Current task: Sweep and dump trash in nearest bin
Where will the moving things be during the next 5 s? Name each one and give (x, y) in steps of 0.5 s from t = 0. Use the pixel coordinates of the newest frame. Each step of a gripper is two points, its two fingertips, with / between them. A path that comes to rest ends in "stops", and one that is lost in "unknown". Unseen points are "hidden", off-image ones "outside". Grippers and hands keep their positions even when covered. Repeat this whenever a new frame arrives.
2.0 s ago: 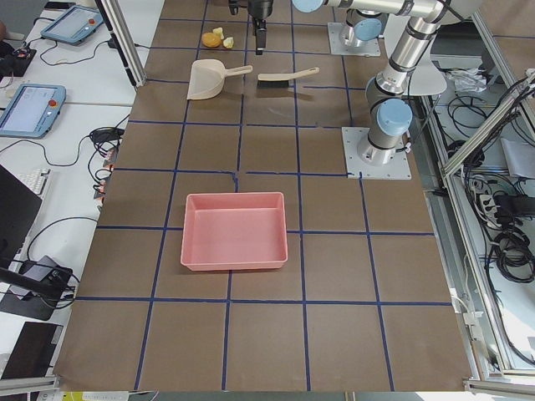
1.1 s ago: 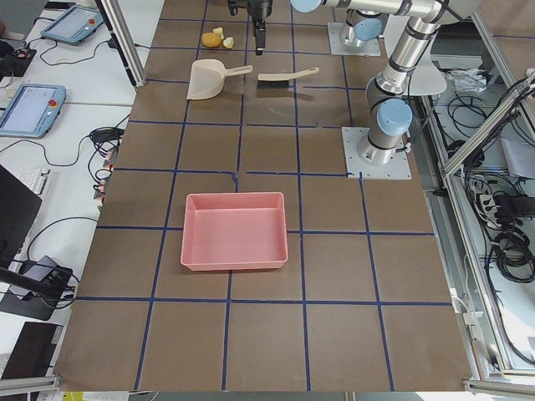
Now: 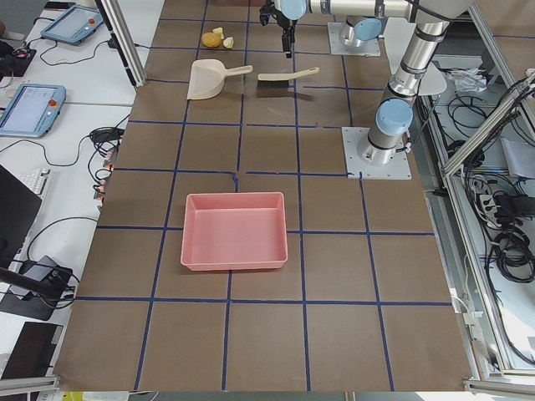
beige hand brush with black bristles: (283, 79) (283, 79) (283, 79) (283, 78) (283, 77) (283, 75) (282, 71) (280, 61) (258, 48) (231, 35) (236, 39)
robot's left gripper: (289, 58)/(292, 44) (301, 68)/(301, 56) (305, 79)/(307, 66) (306, 80)/(307, 68) (306, 79)/(307, 69) (307, 78)/(307, 73) (306, 74)/(306, 70) (308, 64)/(308, 60) (290, 49)/(290, 44) (263, 42)/(264, 37) (266, 46)/(267, 41)
robot's right gripper: outside outside outside outside outside outside outside outside outside (247, 11)/outside (243, 34)/(243, 21)

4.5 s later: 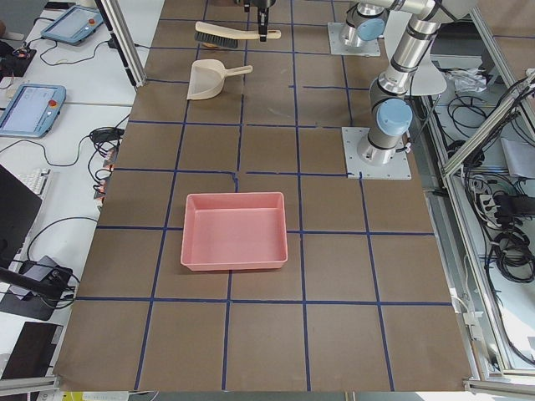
beige hand brush with black bristles: (231, 35) (236, 38) (241, 42) (246, 44) (247, 45) (248, 45) (250, 45) (251, 44) (251, 44) (248, 41) (244, 37)
beige dustpan: (211, 79) (211, 79) (211, 79) (211, 79) (211, 79) (211, 79) (209, 76) (204, 70) (202, 51) (205, 32) (212, 19)
robot's left gripper: (264, 41)/(264, 36) (265, 46)/(266, 41) (277, 47)/(277, 42) (278, 47)/(279, 42) (279, 47)/(279, 42) (280, 48)/(281, 43) (282, 48)/(283, 43) (283, 47)/(283, 41) (283, 45)/(283, 40) (282, 46)/(282, 40) (278, 40)/(278, 36)
robot's right gripper: (247, 10)/outside (243, 32)/(243, 20) (236, 62)/(237, 49) (239, 72)/(239, 59) (244, 77)/(245, 65) (245, 77)/(246, 68) (244, 75)/(244, 70) (240, 69)/(240, 64) (236, 45)/(236, 40) (237, 14)/(236, 10) outside

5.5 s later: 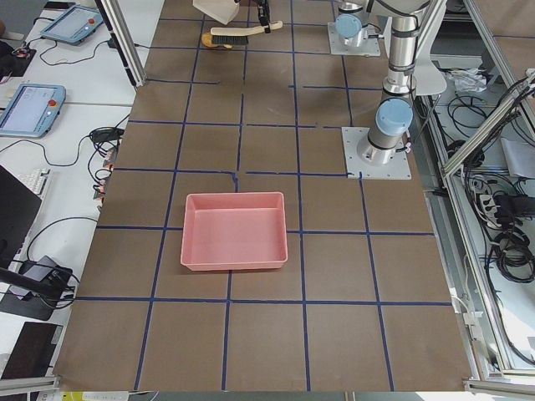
beige dustpan: (217, 6) (222, 9) (226, 12) (228, 15) stops
robot's left gripper: (269, 34)/(269, 30) (266, 33)/(266, 29) (259, 38)/(259, 34) (255, 37)/(254, 33) (255, 35)/(253, 32) (259, 36)/(257, 33) (260, 38)/(258, 35) (257, 37)/(256, 34) (256, 35)/(255, 32) (263, 31)/(263, 27) (266, 22)/(268, 19)

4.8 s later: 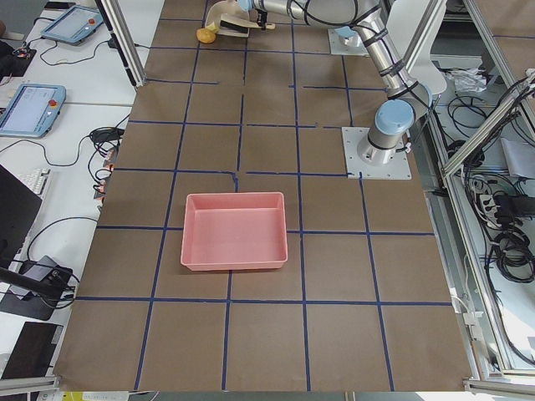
beige hand brush with black bristles: (243, 26) (230, 25) (217, 25) (203, 24) (210, 27) (219, 29) (226, 28) (232, 22) (245, 32) (261, 52) (274, 70)
beige dustpan: (227, 18) (227, 18) (227, 18) (227, 18) (225, 19) (224, 19) (223, 19) (223, 19) (223, 19) (221, 15) (217, 12)
orange potato-shaped lump: (206, 35) (206, 36) (206, 36) (206, 37) (210, 31) (214, 25) (217, 20) (217, 19) (217, 19) (215, 15) (212, 9)
small yellow chunk: (212, 28) (214, 29) (215, 31) (216, 33) (222, 30) (227, 26) (231, 23) hidden (232, 24) (229, 20) (226, 15)
robot's left gripper: (266, 28)/(267, 24) (265, 16)/(267, 12) (242, 19)/(242, 14) (224, 35)/(225, 31) (221, 49)/(223, 45) (231, 45)/(233, 42) (250, 34)/(252, 30) (255, 25)/(256, 21) (262, 31)/(262, 27) (292, 58)/(292, 54) (300, 69)/(299, 65)

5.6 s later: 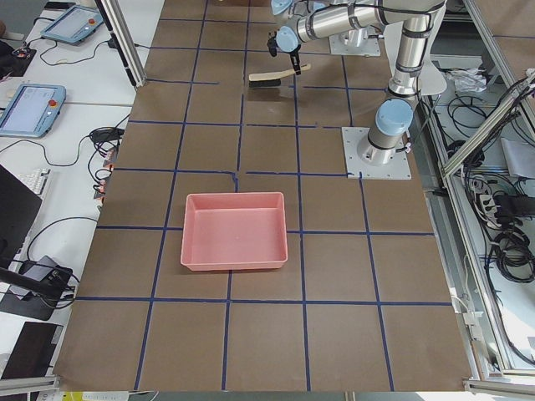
robot's left gripper: (299, 74)/(298, 70) (299, 75)/(298, 71) (299, 78)/(298, 74) (299, 79)/(298, 75) (299, 81)/(298, 73) (299, 82)/(298, 73) (295, 78)/(295, 64) (282, 56)/(280, 40) (260, 43)/(260, 27) (254, 51)/(257, 35) (253, 57)/(256, 42)

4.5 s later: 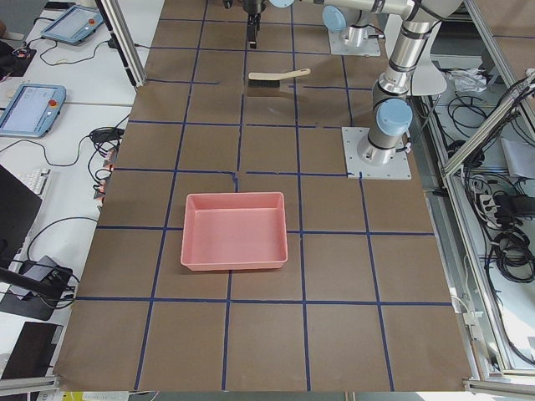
beige dustpan: hidden hidden hidden hidden (199, 2) (194, 15) (192, 31) (195, 52) (198, 72) (199, 76) (201, 79)
robot's right gripper: outside outside outside outside outside outside (227, 19)/(224, 14) (232, 49)/(231, 44) (234, 67)/(233, 62) (233, 71)/(233, 66) (233, 72)/(233, 67)

